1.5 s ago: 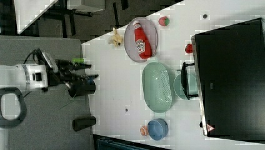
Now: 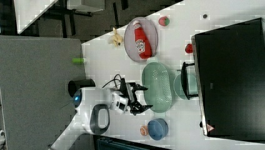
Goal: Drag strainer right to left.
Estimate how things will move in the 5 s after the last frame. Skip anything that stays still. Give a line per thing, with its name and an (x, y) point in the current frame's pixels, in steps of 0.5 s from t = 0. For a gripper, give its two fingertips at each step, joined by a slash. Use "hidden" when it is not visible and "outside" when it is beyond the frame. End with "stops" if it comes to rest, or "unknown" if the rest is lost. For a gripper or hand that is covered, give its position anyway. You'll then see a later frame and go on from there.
green oval strainer: (157, 87) (156, 88) (155, 88) (151, 88) (145, 89) (138, 88) (131, 88) (125, 88) (119, 90) (113, 91) (111, 91)
robot gripper: (148, 89)/(153, 106) (151, 85)/(155, 102) (155, 81)/(158, 97) (151, 80)/(154, 96) (144, 81)/(147, 96) (137, 81)/(139, 96) (131, 81)/(133, 95) (125, 81)/(126, 95) (119, 82)/(120, 96) (114, 83)/(114, 96) (112, 85)/(113, 98)

